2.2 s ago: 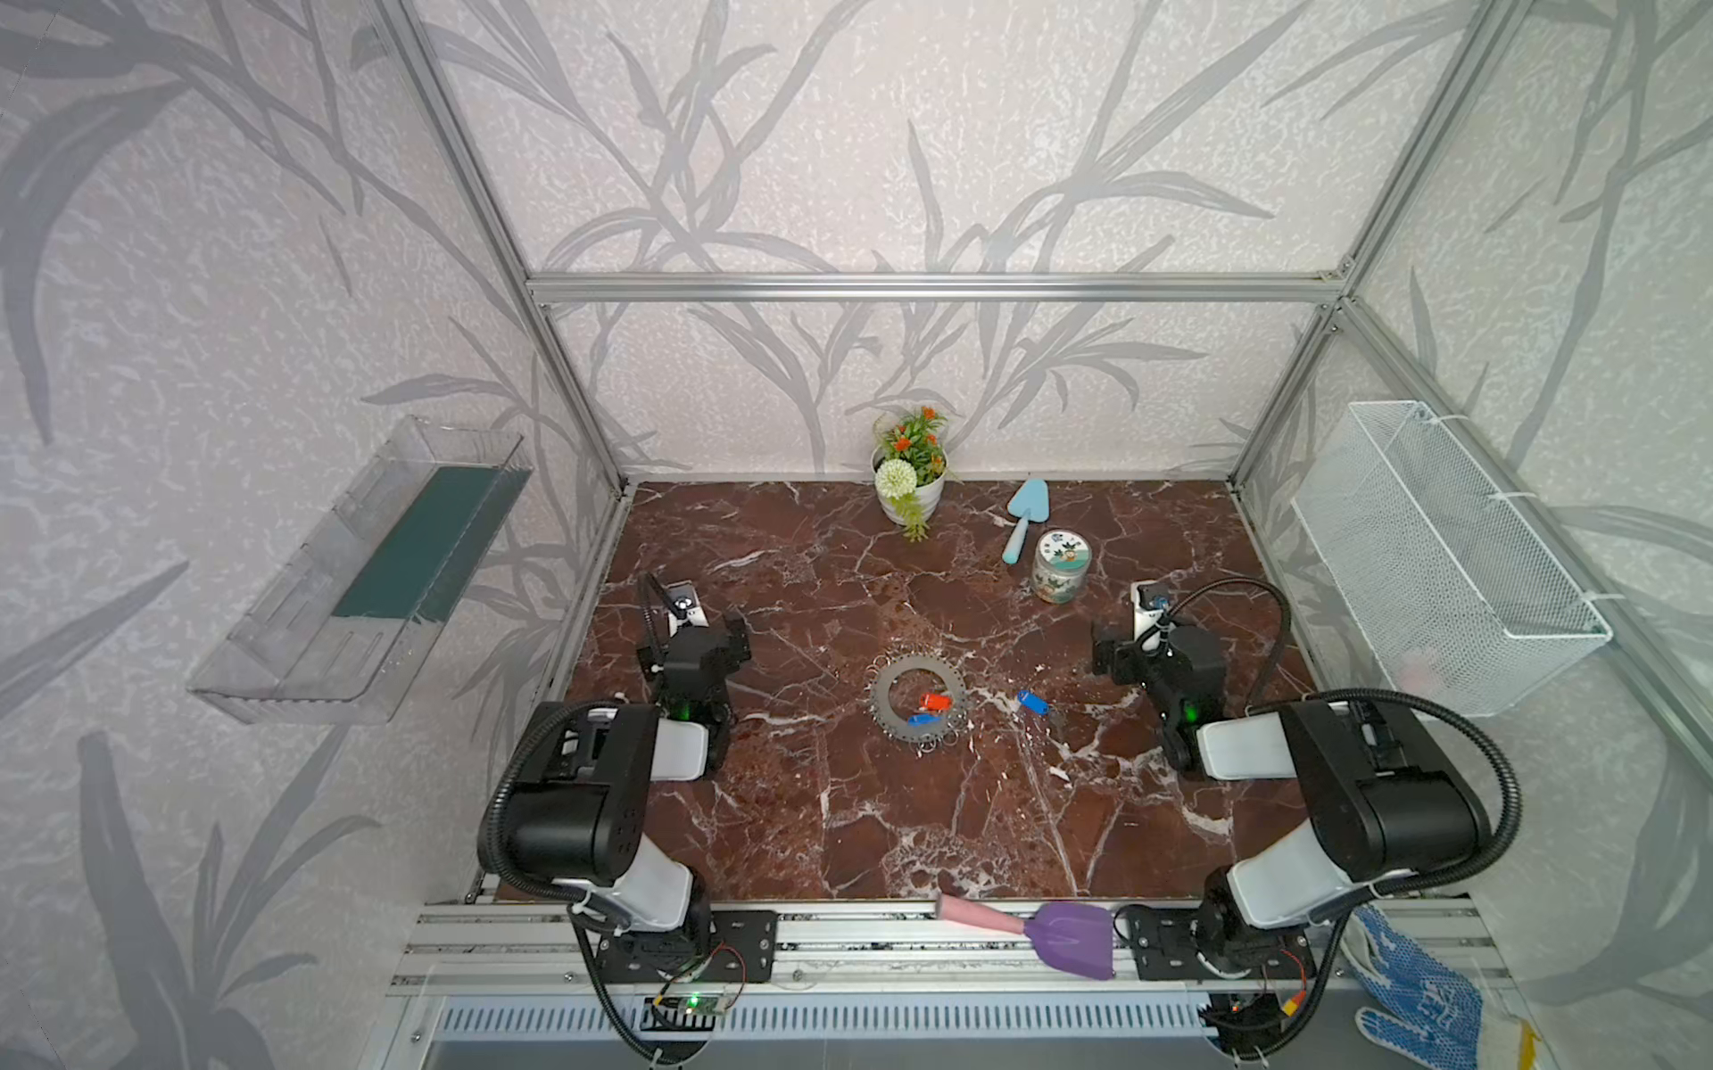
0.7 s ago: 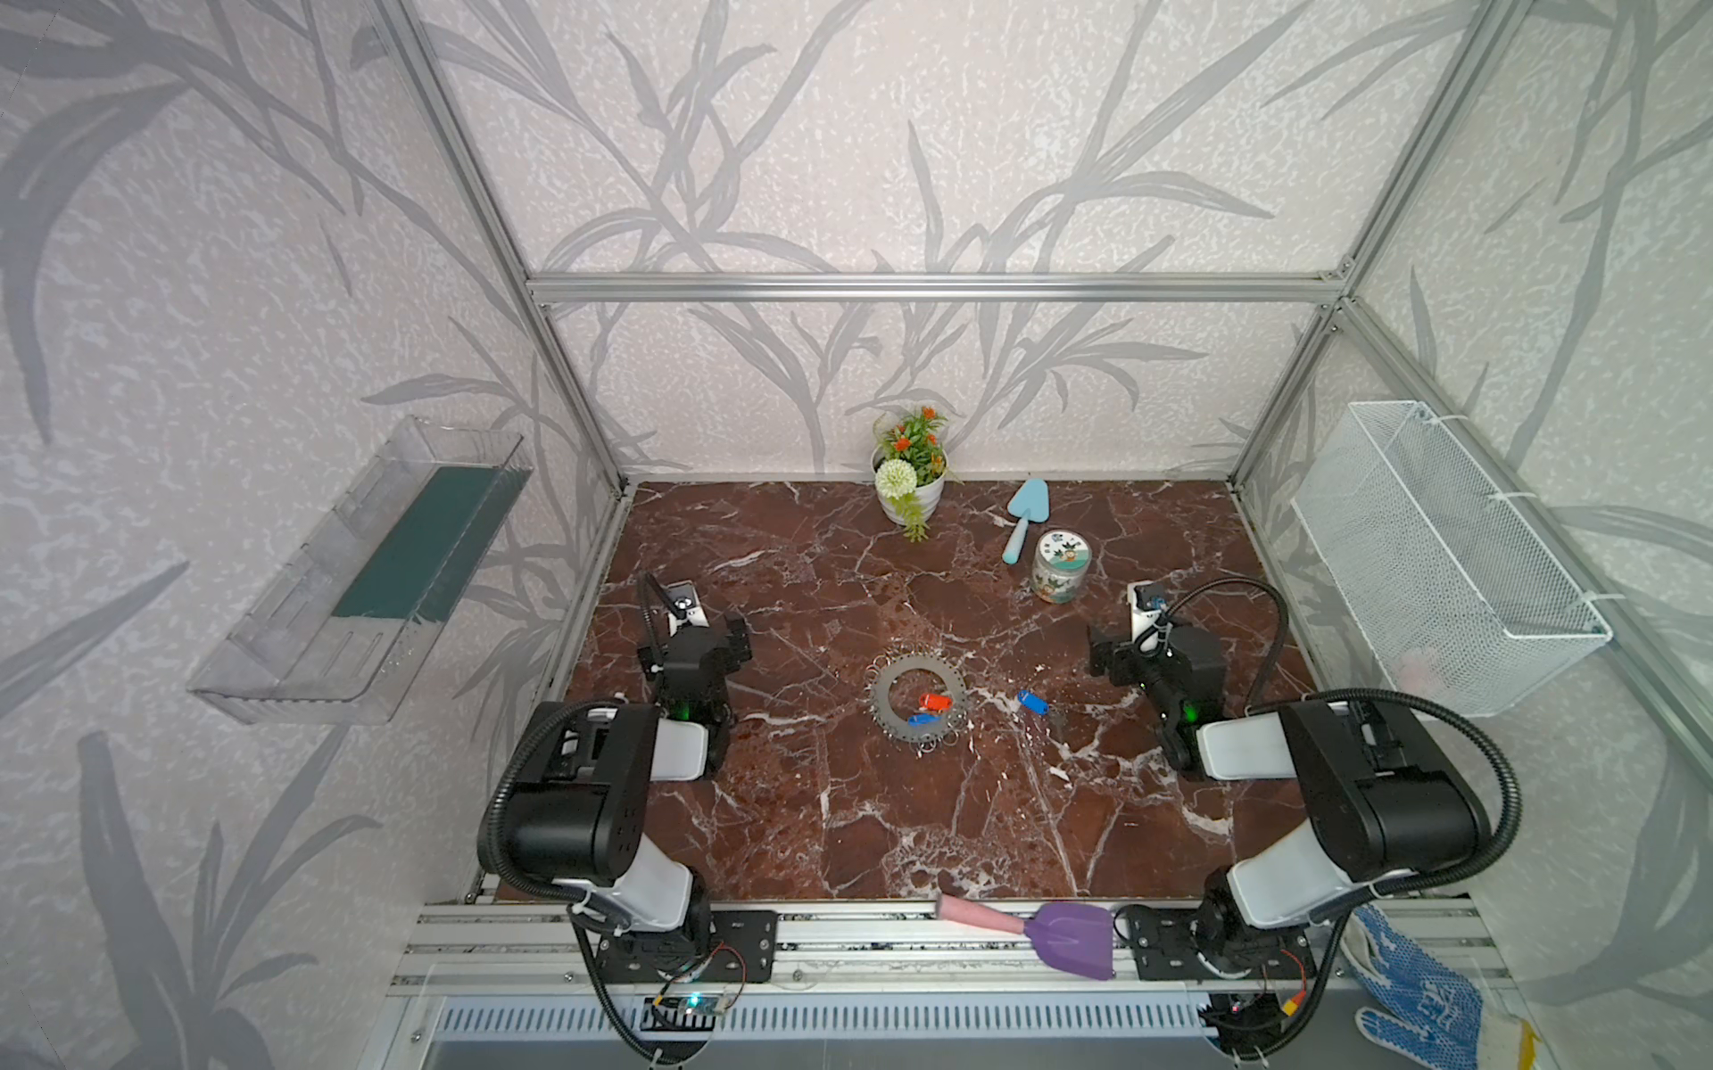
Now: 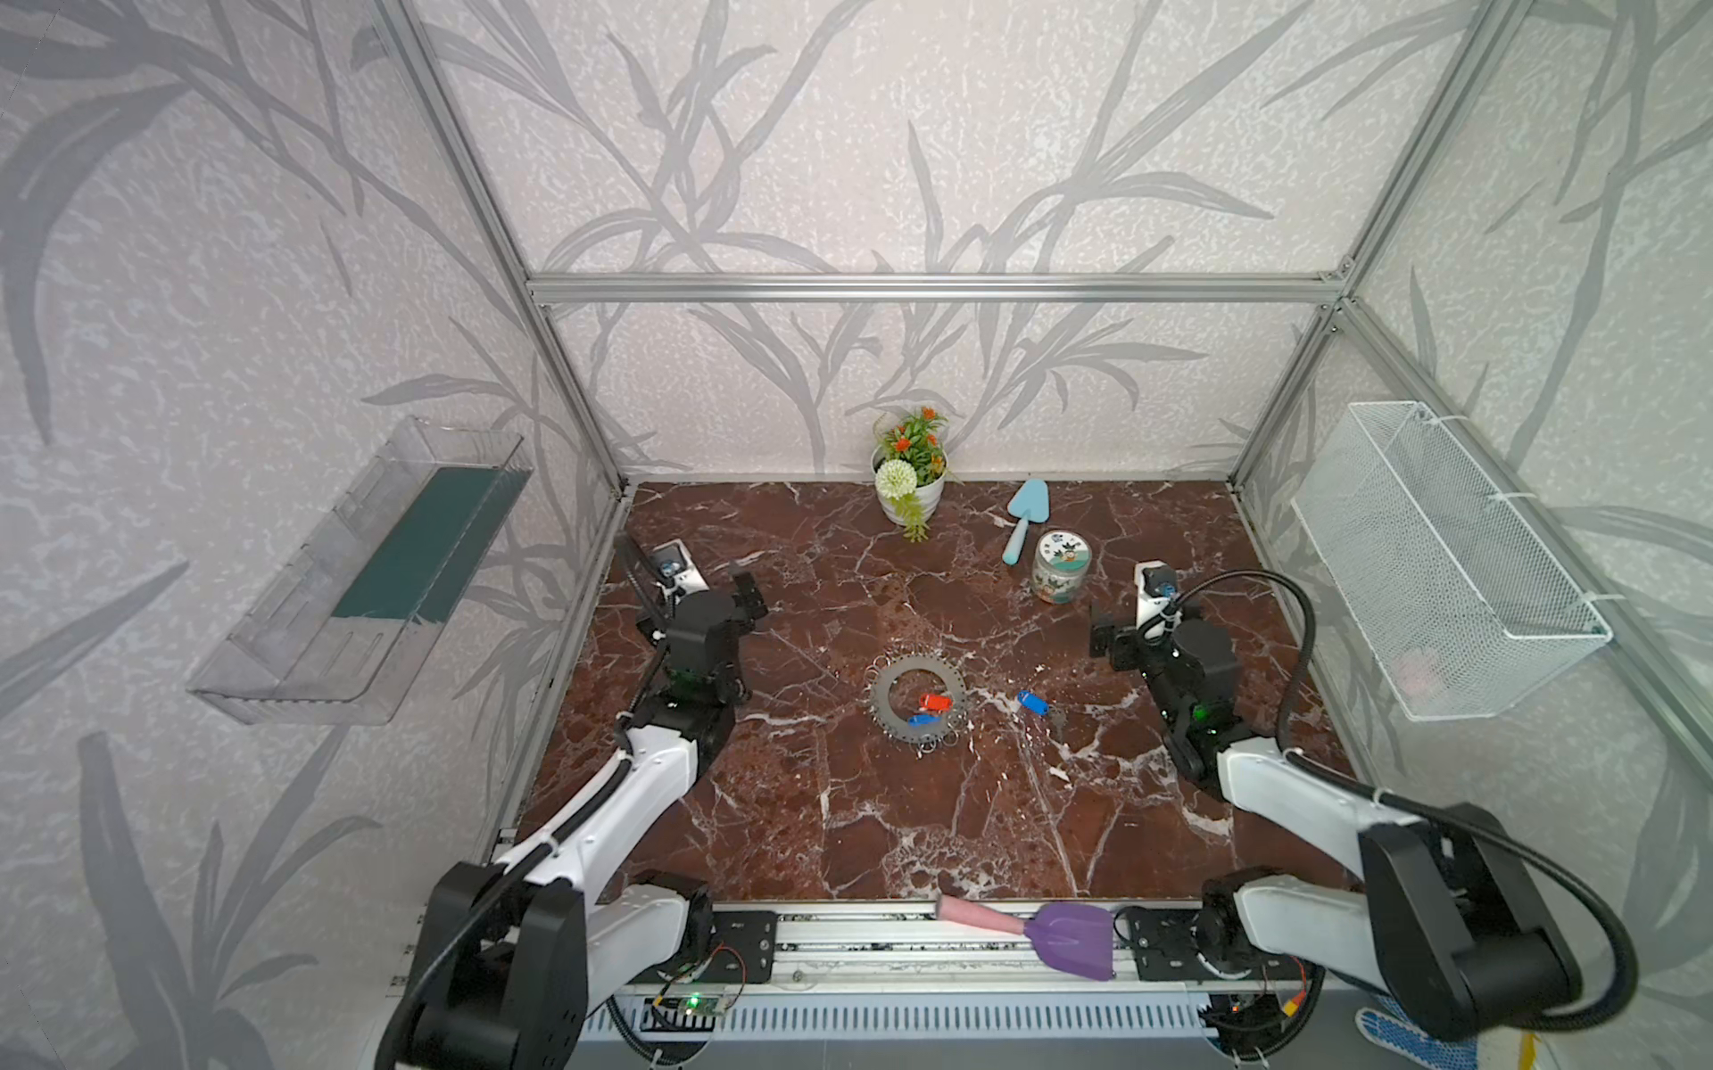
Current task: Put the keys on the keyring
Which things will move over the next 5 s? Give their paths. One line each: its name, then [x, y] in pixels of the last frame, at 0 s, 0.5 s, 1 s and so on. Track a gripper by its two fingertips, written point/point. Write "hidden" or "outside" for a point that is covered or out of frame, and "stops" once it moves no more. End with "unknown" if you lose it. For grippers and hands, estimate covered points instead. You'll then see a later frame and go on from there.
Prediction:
left gripper: [661, 588]/[747, 572] [737, 636]/[786, 617] [817, 689]/[834, 670] [832, 696]/[848, 676] stops
right gripper: [1095, 621]/[1167, 607] [1060, 660]/[1097, 644] [1004, 713]/[1008, 691] [944, 720]/[951, 693] [921, 726]/[927, 698] [927, 729]/[933, 705] [941, 724]/[943, 705] [949, 720]/[949, 704] [936, 726]/[939, 708] stops

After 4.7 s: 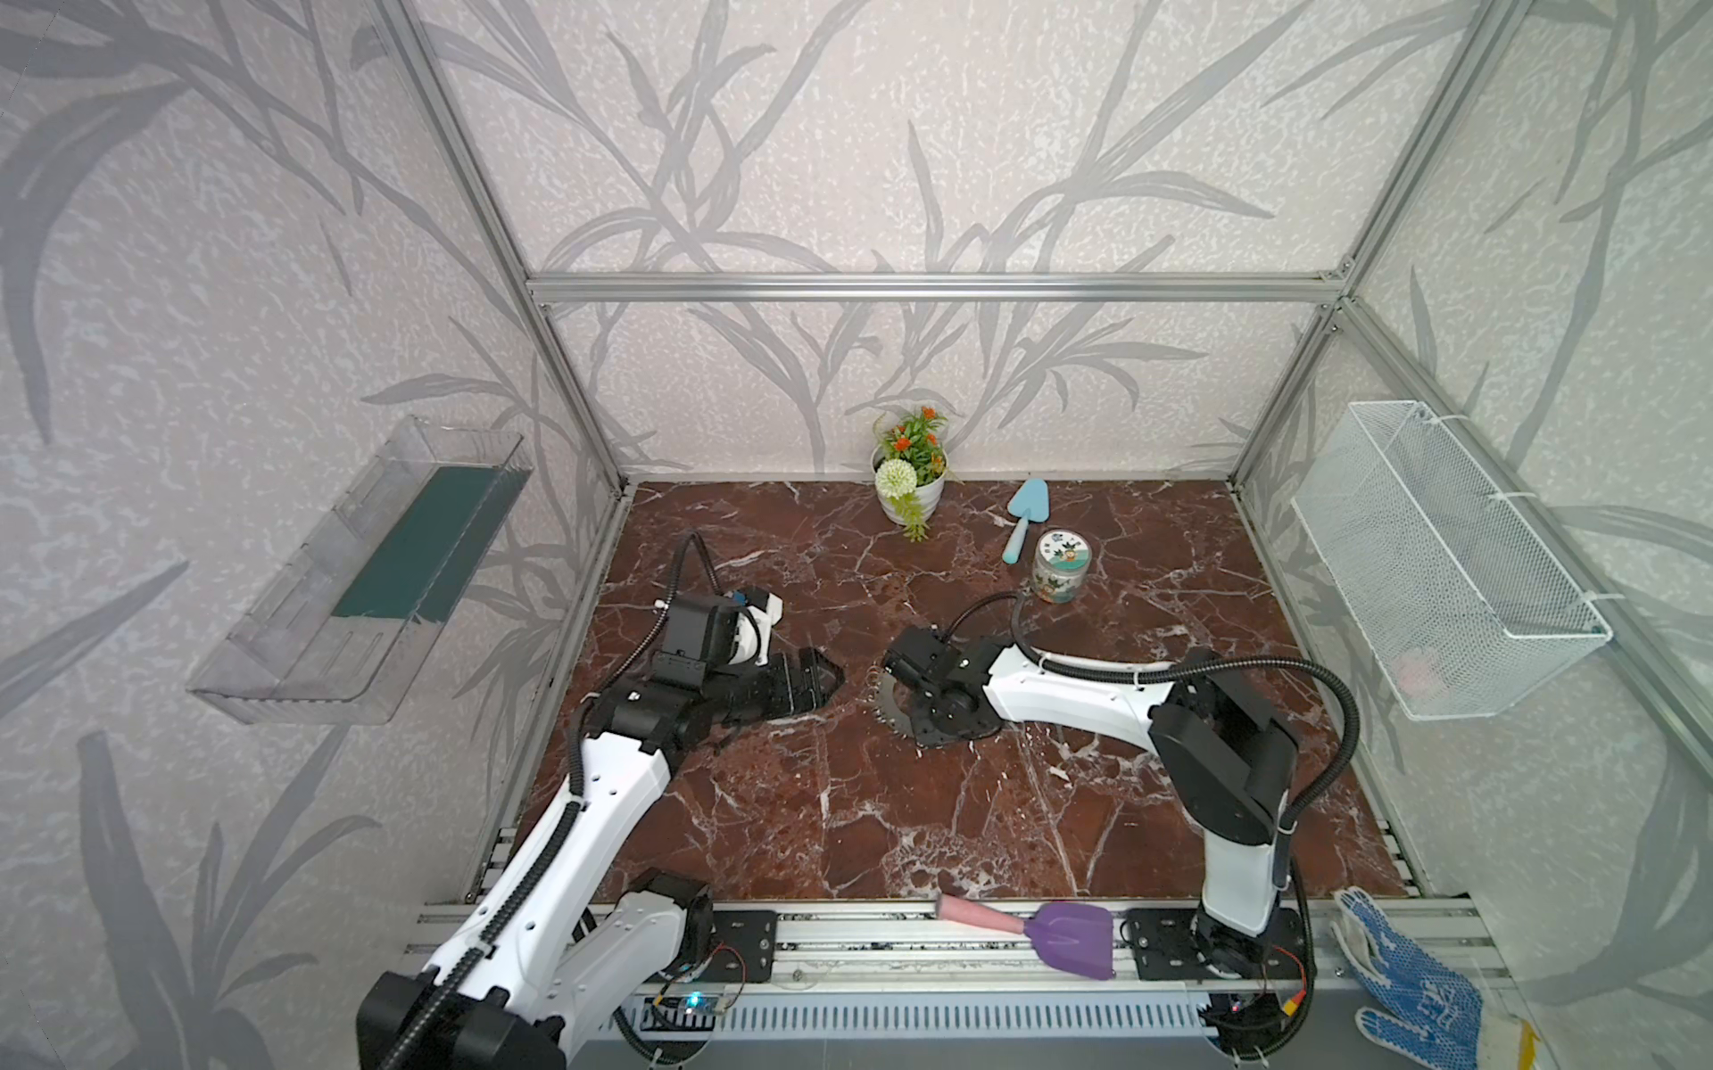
metal keyring disc with tagged keys: [921, 695] [921, 695] [921, 694] [921, 693] [921, 693] [924, 694] [939, 693] [962, 688] stops
left gripper: [832, 693]/[846, 671] [833, 692]/[847, 671] [834, 691]/[848, 670] [835, 690]/[848, 669] [833, 690]/[847, 669] [832, 689]/[846, 669] [832, 685]/[845, 665] [832, 680]/[843, 661] [837, 679]/[850, 663] [857, 694]/[868, 681] [889, 693]/[897, 679]
right gripper: [918, 733]/[926, 714] [929, 732]/[937, 713] [940, 731]/[948, 712] [950, 730]/[958, 712] [954, 728]/[958, 715] [960, 726]/[961, 717] [966, 705]/[966, 697] [966, 664]/[964, 656] stops

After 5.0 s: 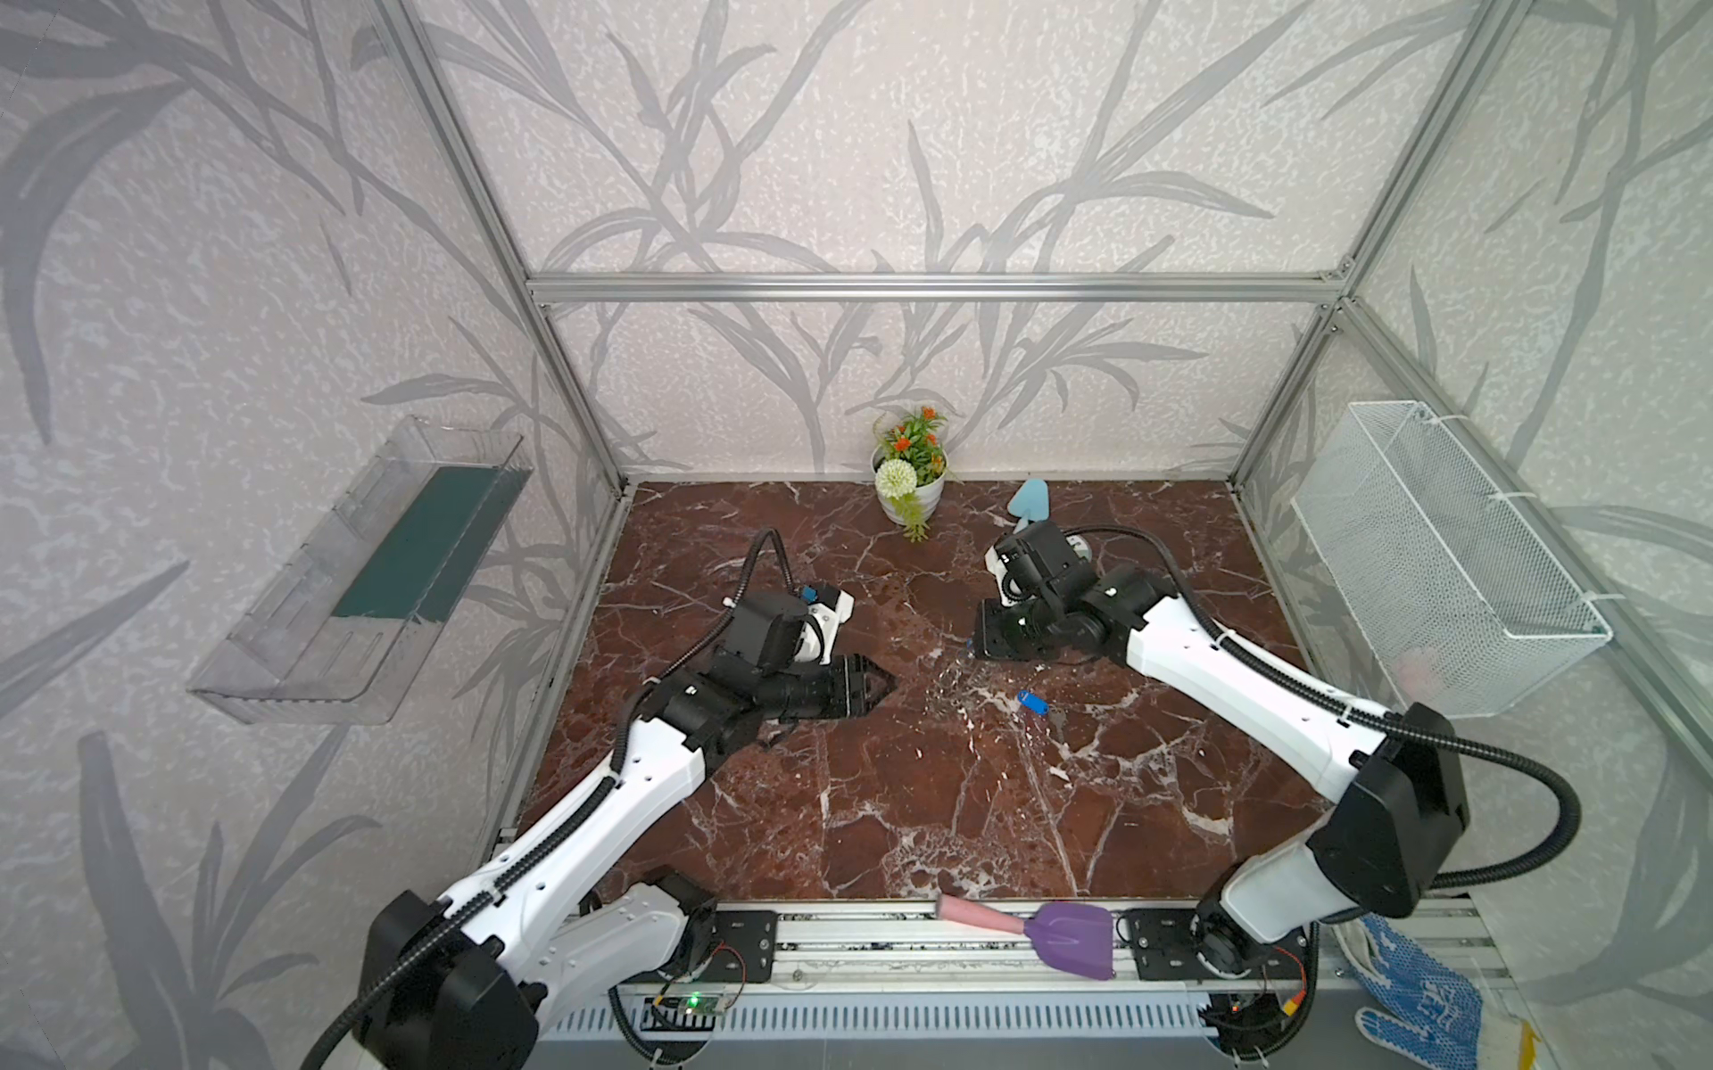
left gripper: [889, 693]/[897, 679] [929, 669]/[934, 658] [948, 676]/[955, 663] [965, 682]/[973, 666] [969, 679]/[977, 663] [972, 677]/[980, 663] [973, 674]/[980, 662] [974, 671]/[980, 661] [969, 671]/[974, 663] [961, 677]/[964, 671] [951, 657]/[953, 651]

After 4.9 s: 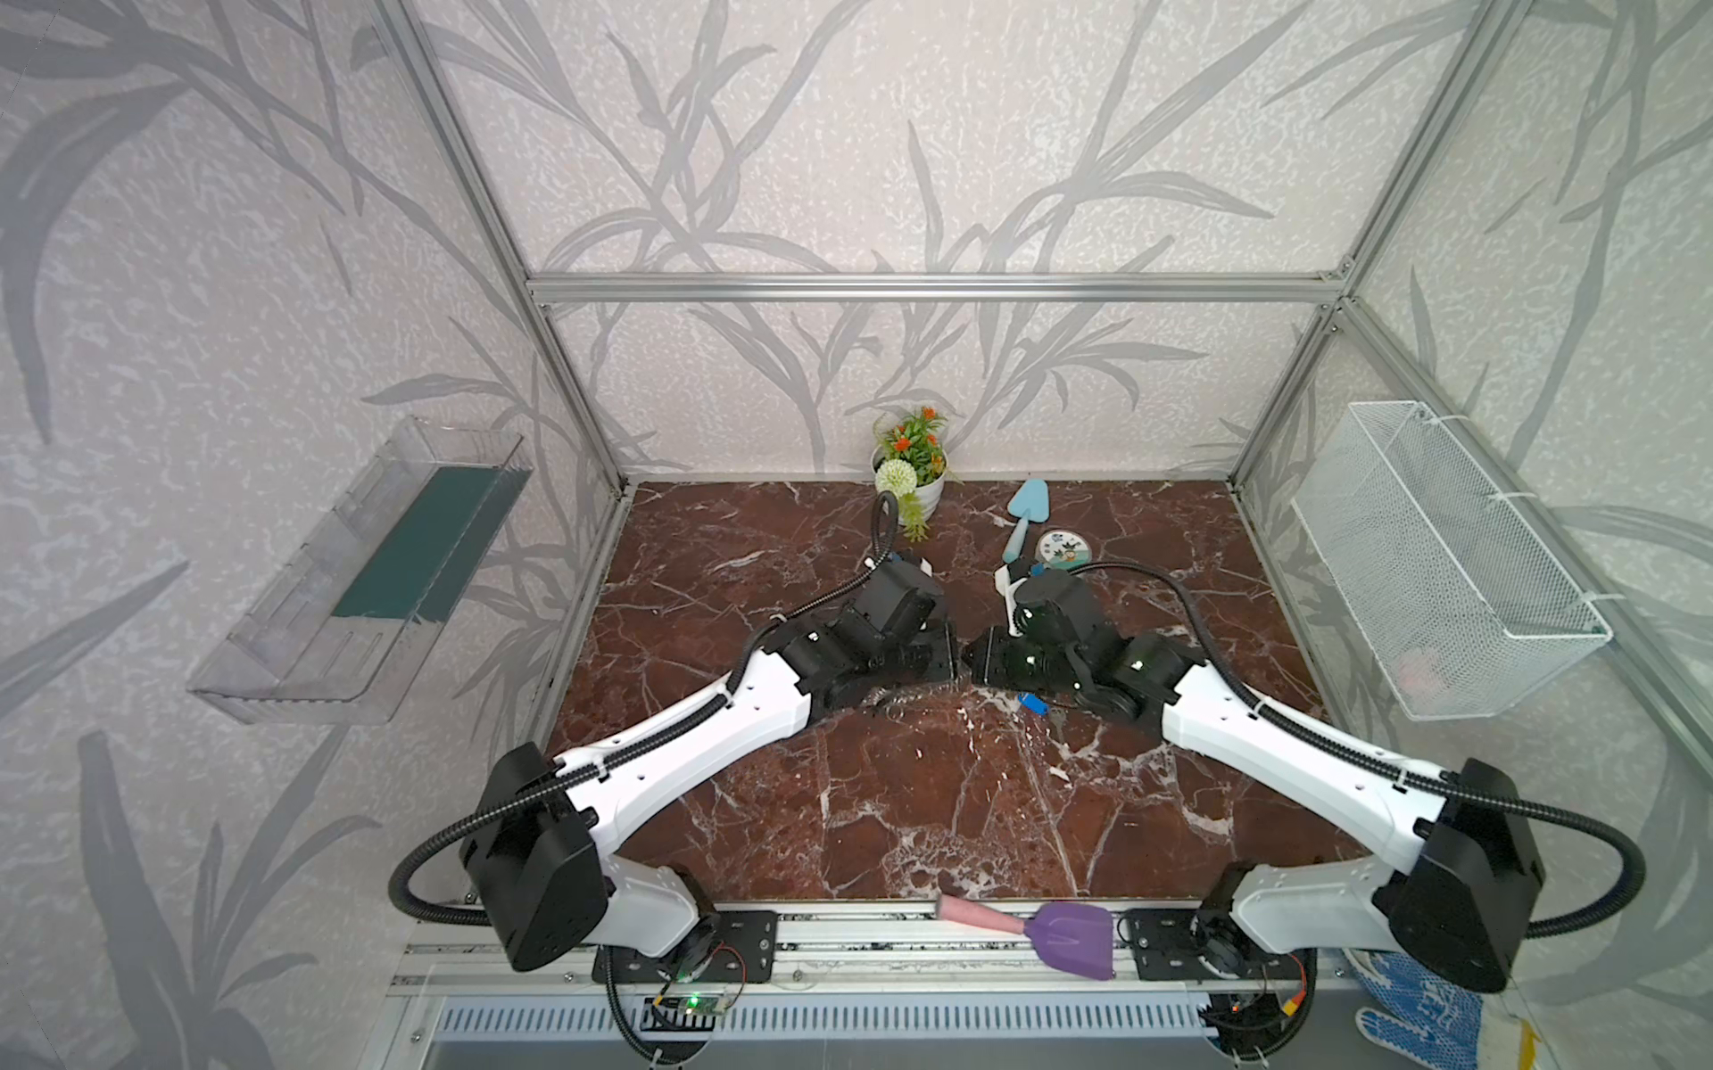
metal keyring disc with tagged keys: [966, 687] [948, 680] [936, 667] [942, 641] [946, 611] [954, 602] [972, 597] [984, 594] [970, 600] [960, 611] [962, 615]
left gripper: [953, 658]/[956, 653] [937, 647]/[940, 642] [930, 632]/[932, 627] [943, 607]/[944, 601] [958, 579]/[958, 574] [970, 566]/[970, 561] [972, 562]/[972, 557] [972, 562]/[969, 554] [935, 535]/[934, 525] [939, 551]/[937, 540] [956, 586]/[955, 575]
right gripper: [964, 666]/[964, 647] [990, 638]/[990, 620] [1005, 614]/[1005, 596] [988, 600]/[989, 583] [971, 584]/[974, 569] [971, 557]/[974, 551] [972, 554]/[974, 548] [969, 554]/[972, 548] [969, 558]/[970, 552] [967, 572]/[967, 566] [964, 580]/[964, 574]

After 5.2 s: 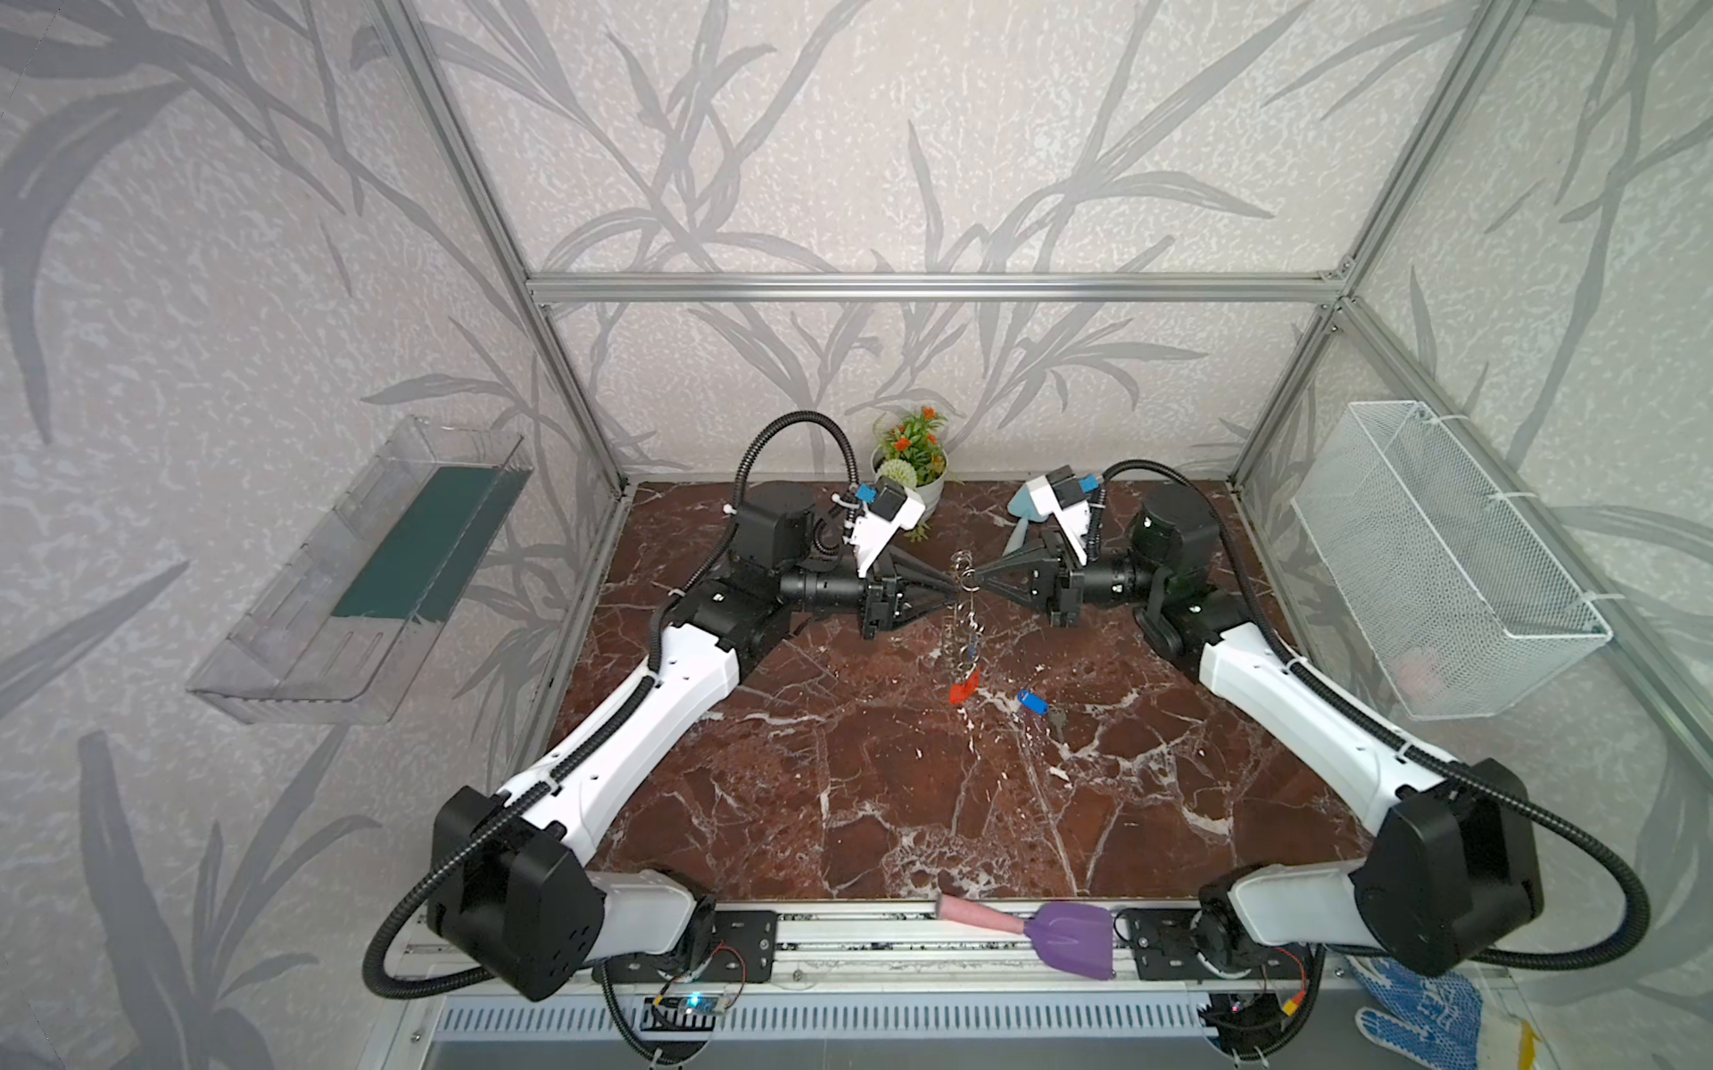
right gripper: [964, 580]/[964, 575] [967, 583]/[967, 578] [970, 583]/[970, 576] [974, 585]/[974, 573] [987, 583]/[988, 563] [999, 574]/[1001, 554] [993, 572]/[993, 555] [987, 571]/[985, 556] [977, 570]/[976, 560] stops

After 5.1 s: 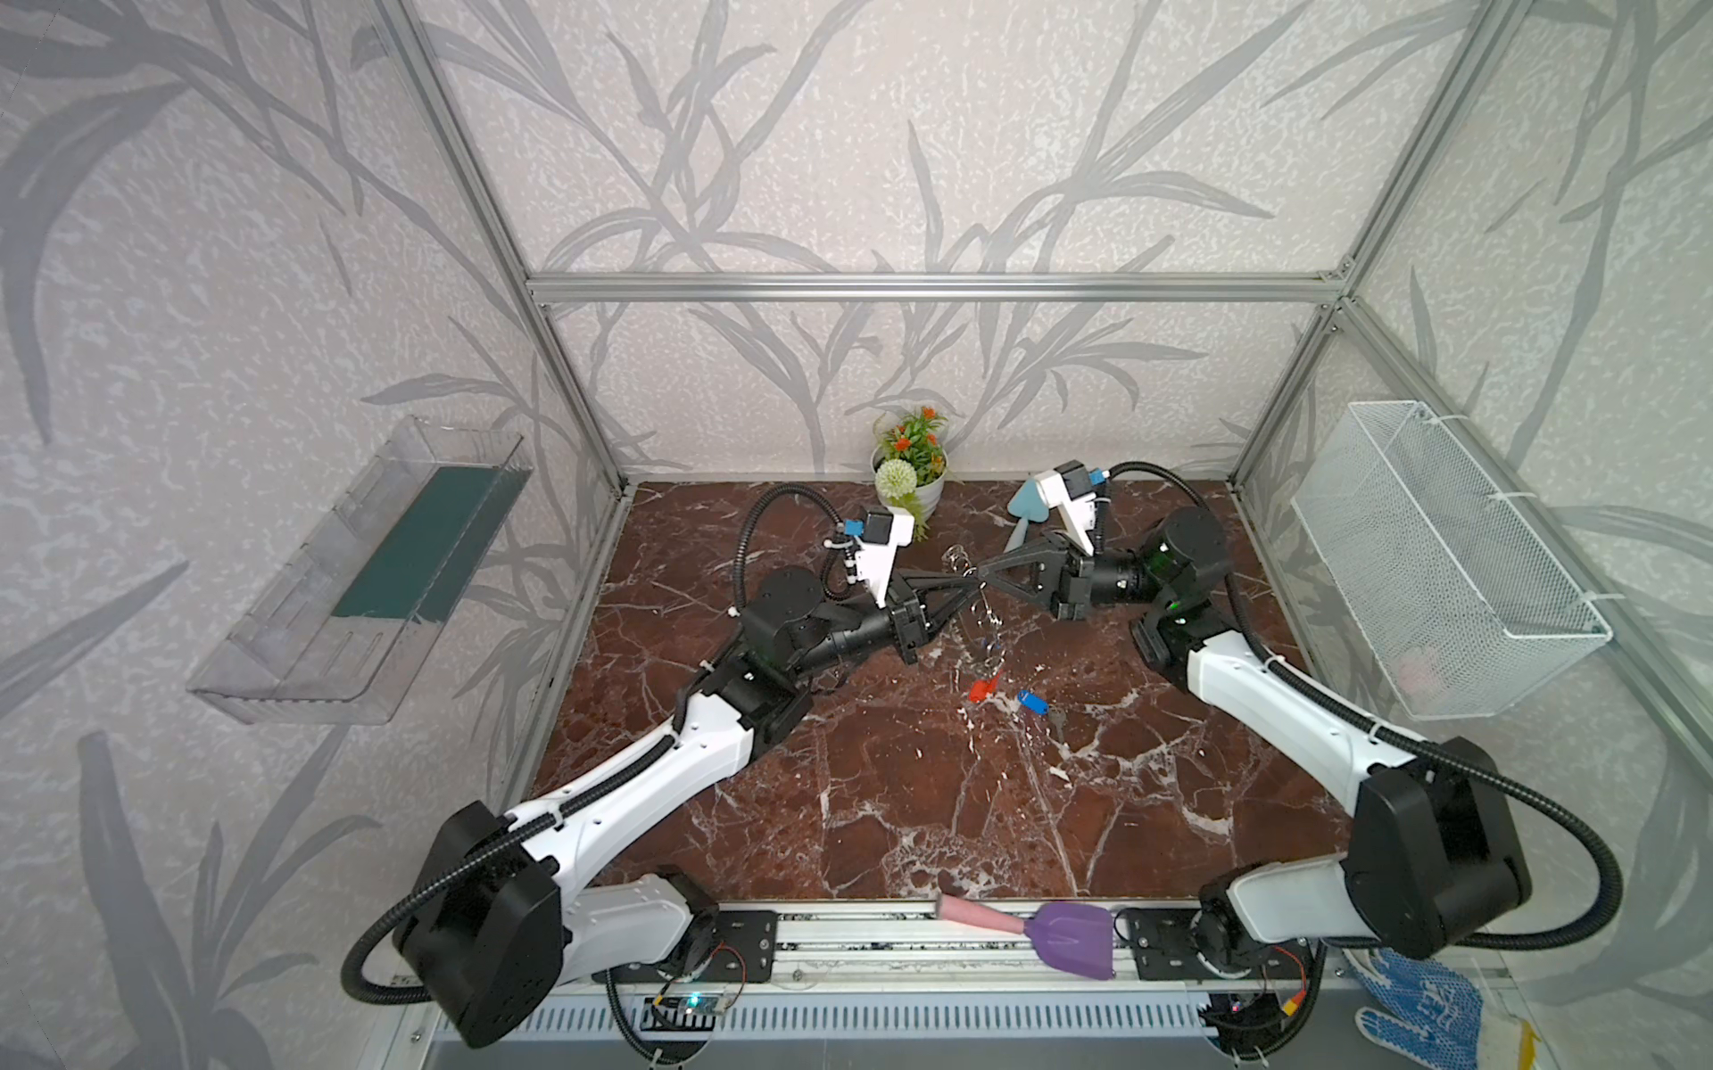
metal keyring disc with tagged keys: [974, 618] [979, 638] [964, 659] [947, 666] [926, 687] stops
left gripper: [980, 580]/[977, 575] [973, 597]/[971, 592] [962, 619]/[962, 614] [947, 626]/[947, 621] [918, 650]/[918, 645] stops
right gripper: [974, 570]/[974, 564] [991, 569]/[991, 557] [1019, 571]/[1019, 552] [1055, 618]/[1057, 599] [1046, 704]/[1049, 677] [1027, 712]/[1029, 694] [1033, 714]/[1033, 699] [1033, 713]/[1033, 701] [1032, 709]/[1032, 699] [1028, 704]/[1029, 696] [1017, 693]/[1020, 687]

